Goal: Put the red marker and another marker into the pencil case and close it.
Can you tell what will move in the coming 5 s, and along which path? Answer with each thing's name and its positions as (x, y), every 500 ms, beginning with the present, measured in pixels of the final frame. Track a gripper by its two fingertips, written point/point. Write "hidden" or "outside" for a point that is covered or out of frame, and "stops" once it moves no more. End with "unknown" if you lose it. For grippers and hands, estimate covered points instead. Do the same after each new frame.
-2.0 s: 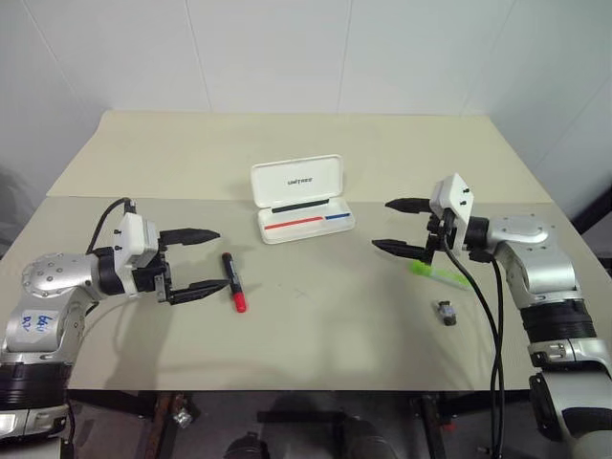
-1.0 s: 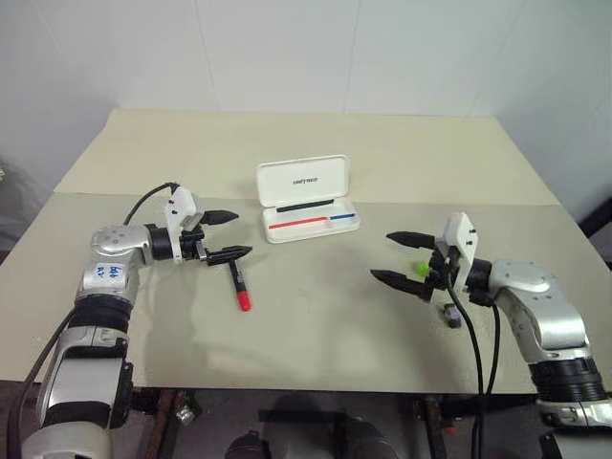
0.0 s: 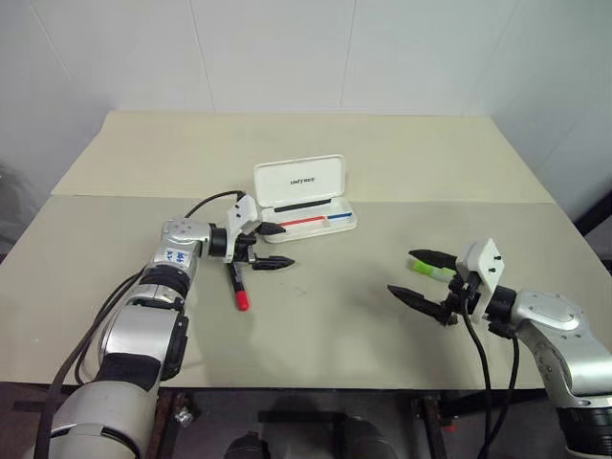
white pencil case: (303, 199) (303, 199) (302, 196) (301, 198) (292, 195) (293, 199) (305, 216) (320, 243) (330, 256) (335, 260) (339, 264)
left gripper: (286, 230)/(295, 262) (283, 229)/(295, 258) (283, 228)/(297, 256) (284, 233)/(291, 251) (282, 233)/(285, 241) (272, 237)/(275, 246) (277, 257)/(279, 265) (290, 286)/(291, 294) (298, 298)/(299, 306) (300, 300)/(301, 308) (301, 301)/(302, 310)
right gripper: (408, 252)/(387, 286) (412, 253)/(389, 286) (411, 249)/(388, 281) (409, 242)/(385, 274) (404, 236)/(380, 270) (401, 232)/(380, 266) (401, 236)/(385, 272) (405, 240)/(393, 280) stops

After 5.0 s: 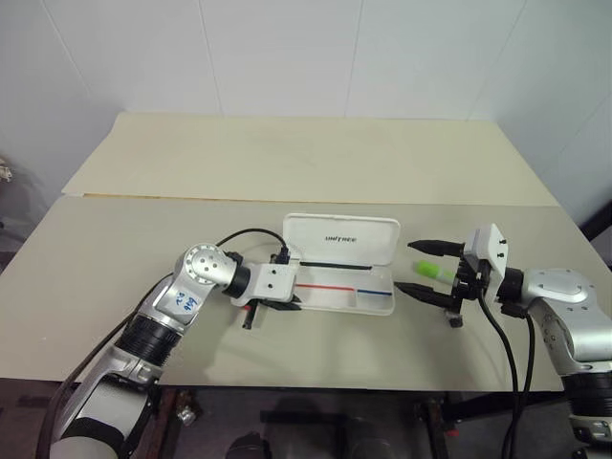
left gripper: (301, 301)/(302, 310) (298, 296)/(299, 303) (305, 293)/(306, 300) (306, 298)/(306, 313) (306, 295)/(305, 326) (310, 292)/(309, 337) (311, 269)/(320, 315) (287, 219)/(320, 253) (184, 235)/(238, 230) (187, 259)/(238, 254) (199, 271)/(246, 268)
right gripper: (406, 245)/(393, 283) (407, 243)/(393, 282) (407, 243)/(393, 281) (408, 245)/(394, 284) (410, 249)/(398, 288) (412, 246)/(400, 287) (411, 243)/(400, 283) (410, 240)/(402, 281) (407, 229)/(404, 272) (404, 233)/(400, 274) (403, 233)/(398, 273)

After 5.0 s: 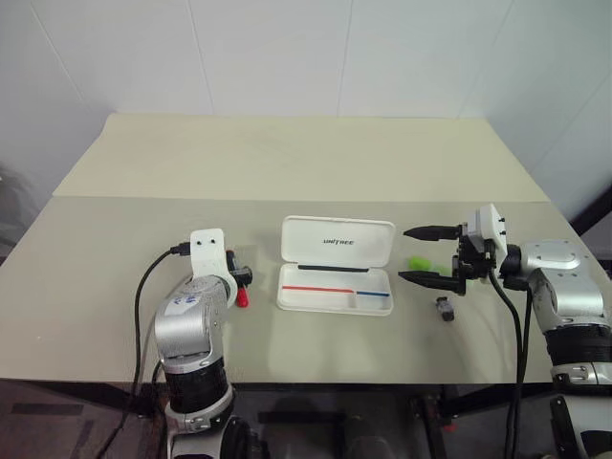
red and black marker: (238, 278) (238, 278) (219, 273) (241, 233) (292, 250) (323, 260) (340, 269) (336, 279) stops
left gripper: (199, 271)/(246, 268) (212, 267)/(247, 265) (214, 259)/(228, 261) (251, 217)/(259, 227) (307, 240)/(311, 253) (338, 253)/(339, 266) (357, 259)/(358, 276) (357, 257)/(358, 288) (359, 233)/(366, 279) (288, 251)/(301, 296) (260, 258)/(267, 310)
right gripper: (403, 233)/(398, 273) (399, 230)/(392, 271) (400, 229)/(392, 269) (401, 230)/(393, 270) (410, 237)/(399, 277) (425, 249)/(409, 289) (431, 257)/(411, 296) (433, 255)/(412, 293) (437, 231)/(414, 268) (424, 232)/(412, 265) (429, 245)/(420, 276)

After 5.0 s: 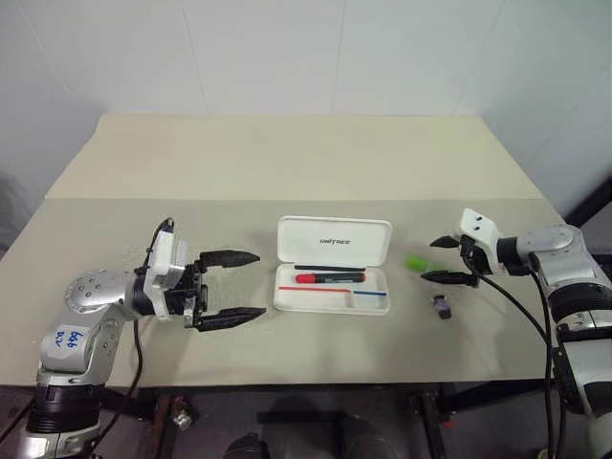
white pencil case: (333, 266) (323, 265) (317, 265) (317, 265) (328, 267) stops
red and black marker: (331, 278) (321, 277) (316, 277) (316, 277) (326, 279) stops
green highlighter: (438, 271) (427, 266) (415, 269) (405, 249) (392, 213) (371, 207) (327, 274) (308, 292) (314, 292) (315, 296) (315, 301)
small gray eraser: (442, 307) (430, 302) (422, 299) (422, 299) (438, 307) (440, 308) (441, 309) (441, 310) (440, 309) hidden hidden
left gripper: (260, 258)/(267, 310) (241, 265)/(237, 317) (237, 261)/(232, 316) (235, 260)/(231, 315) (235, 256)/(231, 312) (245, 255)/(240, 309) (236, 262)/(233, 315) (225, 267)/(224, 320) (225, 265)/(224, 317) stops
right gripper: (429, 245)/(420, 276) (427, 251)/(415, 281) (414, 262)/(406, 274) (405, 241)/(399, 255) (392, 203)/(386, 221) (372, 197)/(366, 218) (328, 264)/(325, 285) (308, 281)/(306, 301) (312, 281)/(311, 300) (314, 285)/(313, 305) (312, 280)/(311, 323)

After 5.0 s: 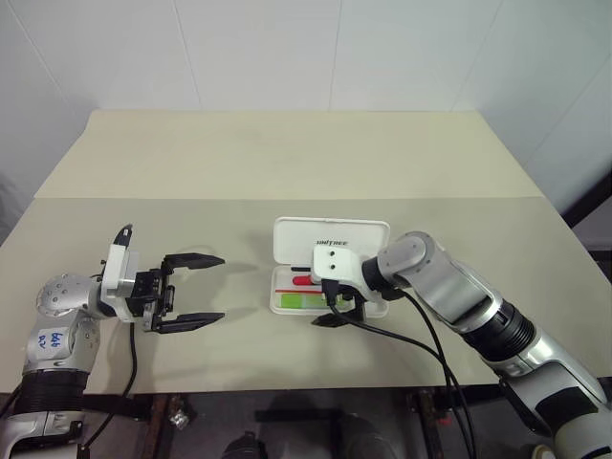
small gray eraser: hidden (446, 312) (446, 312) (446, 312) (445, 312) (441, 312) (431, 307) (406, 265) (379, 284) (373, 298) (371, 301)
left gripper: (226, 262)/(225, 315) (229, 257)/(229, 310) (240, 245)/(242, 296) (253, 237)/(255, 285) (254, 237)/(256, 285) (254, 238)/(256, 286) (255, 239)/(257, 287) (255, 241)/(255, 290) (258, 252)/(254, 301) stops
right gripper: (312, 280)/(311, 323) (372, 263)/(363, 302) (413, 265)/(399, 301) (435, 280)/(423, 315) (435, 284)/(423, 316) (431, 288)/(421, 315) (426, 297)/(422, 312) (401, 256)/(397, 267) (377, 278)/(375, 291) (370, 291)/(368, 303) (365, 285)/(363, 315)

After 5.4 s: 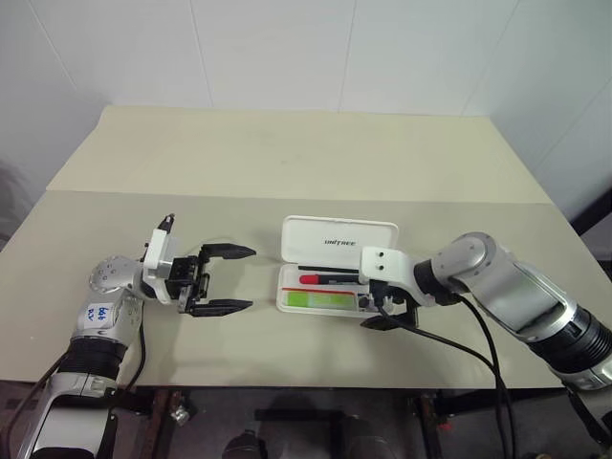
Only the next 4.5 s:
white pencil case: (337, 267) (337, 267) (339, 267) (340, 267) (340, 267) (340, 267) (343, 268) (344, 268) (344, 273) (344, 285)
left gripper: (256, 252)/(253, 303) (250, 240)/(250, 290) (243, 208)/(248, 254) (243, 196)/(247, 223) (241, 205)/(242, 212) (251, 202)/(252, 206) (277, 213)/(278, 217) (285, 215)/(286, 219) (299, 223)/(301, 227) (310, 250)/(311, 254)
right gripper: (361, 281)/(360, 324) (369, 285)/(367, 330) (359, 265)/(355, 311) (358, 245)/(348, 290) (367, 238)/(355, 280) (383, 237)/(368, 278) (396, 239)/(378, 278) (400, 239)/(380, 278) (401, 238)/(381, 278) (404, 238)/(385, 278)

